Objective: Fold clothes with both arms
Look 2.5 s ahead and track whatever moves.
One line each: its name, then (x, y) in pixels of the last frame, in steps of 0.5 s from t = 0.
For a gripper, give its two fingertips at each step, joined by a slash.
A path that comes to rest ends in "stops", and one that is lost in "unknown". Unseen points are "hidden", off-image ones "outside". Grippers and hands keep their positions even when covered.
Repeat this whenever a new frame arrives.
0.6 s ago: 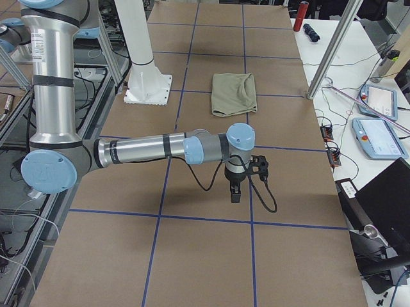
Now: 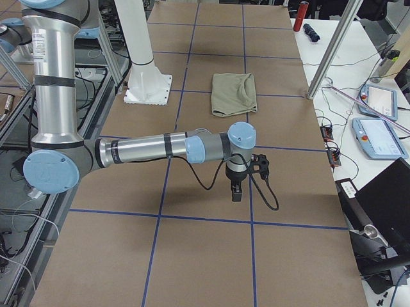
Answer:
robot's left gripper: outside outside outside outside outside outside/(228, 0)

